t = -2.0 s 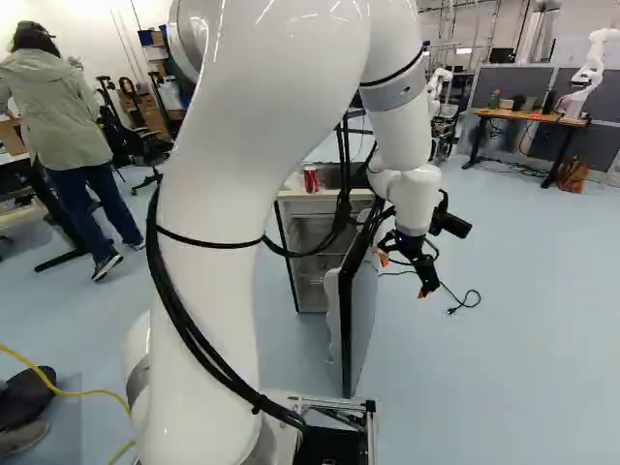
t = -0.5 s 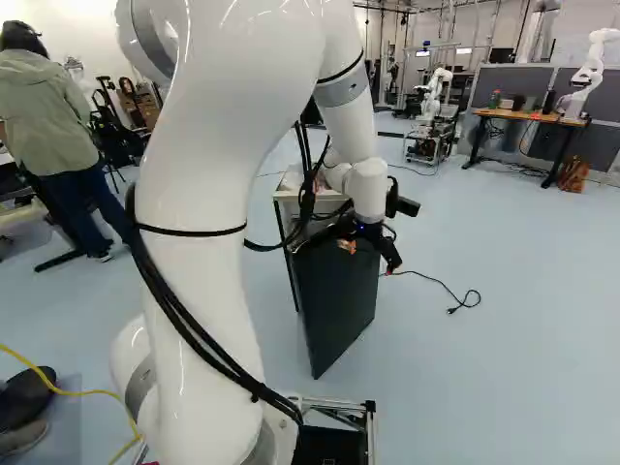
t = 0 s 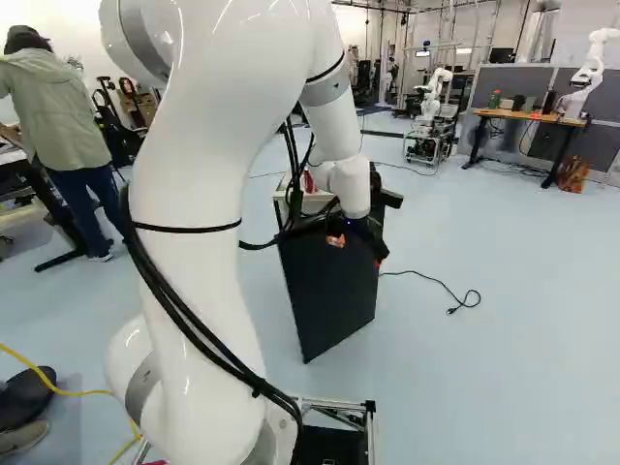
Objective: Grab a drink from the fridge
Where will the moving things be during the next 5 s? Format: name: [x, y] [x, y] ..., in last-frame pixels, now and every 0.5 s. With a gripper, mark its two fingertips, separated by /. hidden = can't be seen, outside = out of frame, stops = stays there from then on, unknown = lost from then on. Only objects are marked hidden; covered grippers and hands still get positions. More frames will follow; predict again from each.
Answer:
black mini fridge door: [334, 278] [332, 272] [330, 265] [330, 261] stops
robot gripper: [340, 243]/[377, 264] [330, 237]/[367, 255] [321, 231]/[356, 245] [312, 224]/[347, 237] [305, 218]/[340, 230] [305, 214]/[339, 226] [305, 213]/[341, 224] [304, 214]/[342, 225] [301, 201]/[341, 212] [295, 191]/[335, 197] [293, 175]/[332, 178]

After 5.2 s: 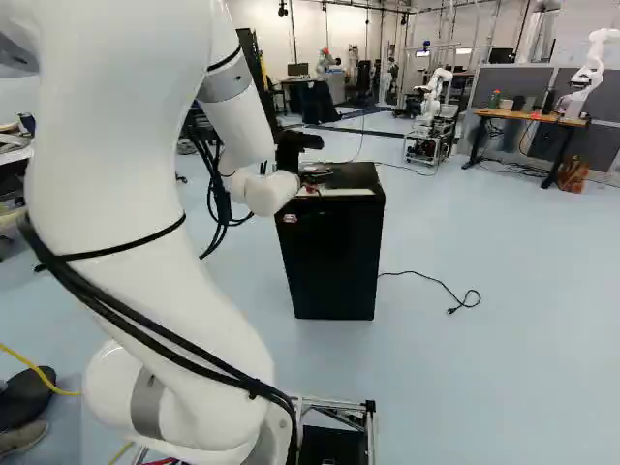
red soda can: [311, 179] [311, 179] [311, 179] [311, 179] [311, 179] [310, 177] [309, 171] [308, 165] [306, 165] [304, 168] [298, 182]
robot gripper: [293, 170]/[330, 171] [294, 171]/[331, 173] [294, 175]/[330, 177] [294, 176]/[328, 178] [297, 177]/[325, 179] [301, 176]/[318, 177] [300, 170]/[318, 171] [300, 164]/[317, 165] [298, 164]/[316, 165] [296, 167]/[315, 168] [290, 181]/[310, 182]

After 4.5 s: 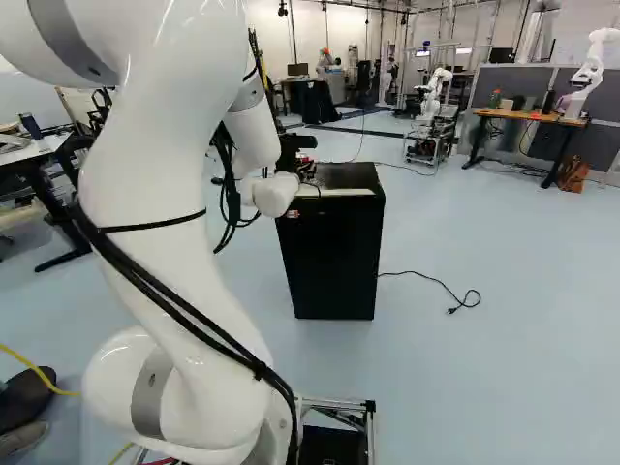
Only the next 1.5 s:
red soda can: [304, 169] [298, 183] [293, 197] [288, 213]
robot gripper: [296, 168]/[315, 169] [289, 181]/[310, 183] [283, 195]/[305, 197] [277, 209]/[301, 211]

